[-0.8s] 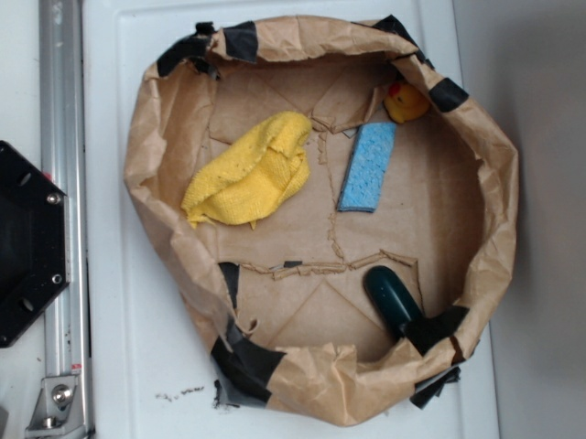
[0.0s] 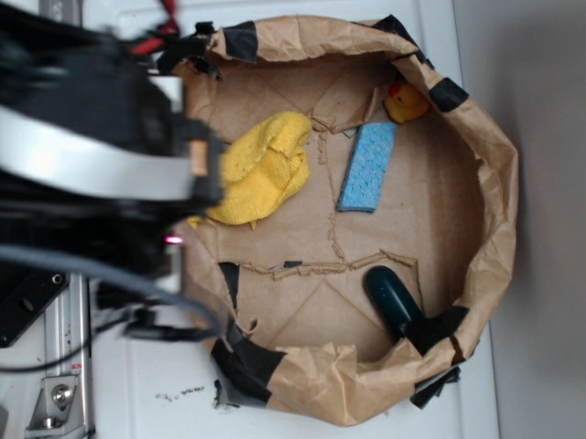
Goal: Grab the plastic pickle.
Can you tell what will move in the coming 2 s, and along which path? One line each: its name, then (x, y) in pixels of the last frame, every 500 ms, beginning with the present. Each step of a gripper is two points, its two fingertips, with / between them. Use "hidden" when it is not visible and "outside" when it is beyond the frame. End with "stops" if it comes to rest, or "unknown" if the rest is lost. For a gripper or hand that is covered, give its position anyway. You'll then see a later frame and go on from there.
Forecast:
black robot gripper: (169, 101)/(169, 265) (365, 135)/(348, 256) (409, 227)/(369, 305) (372, 252)/(333, 304) (353, 201)/(334, 249)

